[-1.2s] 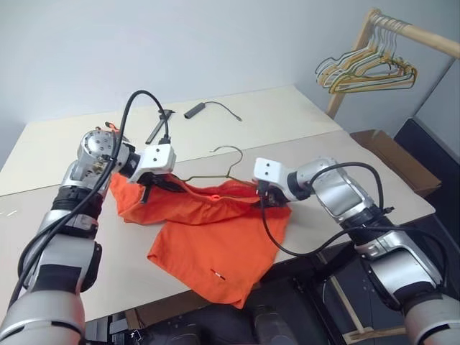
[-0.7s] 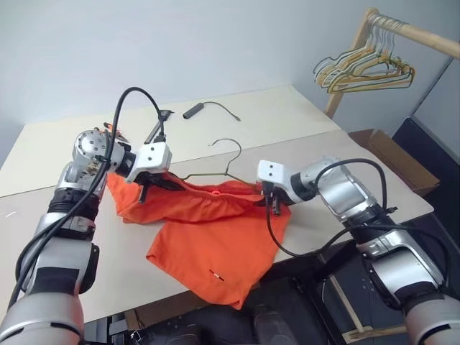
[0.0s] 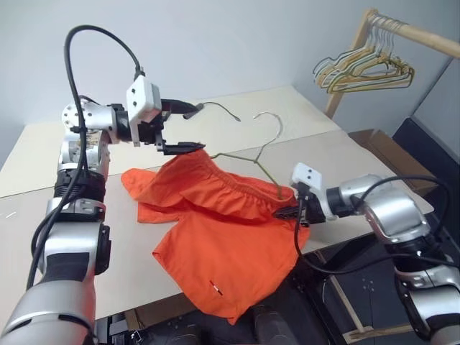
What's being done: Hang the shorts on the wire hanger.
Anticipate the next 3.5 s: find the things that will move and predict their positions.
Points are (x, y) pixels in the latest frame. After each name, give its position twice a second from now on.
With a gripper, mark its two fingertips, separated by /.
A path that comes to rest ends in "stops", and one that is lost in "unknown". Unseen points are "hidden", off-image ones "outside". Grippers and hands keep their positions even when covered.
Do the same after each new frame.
orange shorts: (219, 227) (263, 212) (327, 193) (395, 175) (406, 195) (408, 198) (404, 200) (400, 202)
olive green wire hanger: (246, 170) (316, 153) hidden hidden hidden hidden hidden hidden
left gripper: (199, 109)/(206, 146) (204, 100)/(215, 134) (210, 97)/(220, 131) (213, 95)/(223, 130) (212, 86)/(223, 121) (209, 82)/(221, 110) (207, 86)/(219, 116) (203, 91)/(217, 123)
right gripper: (272, 215)/(274, 212) (316, 211)/(317, 208) (374, 181)/(376, 178) (435, 144)/(437, 141) outside outside outside outside

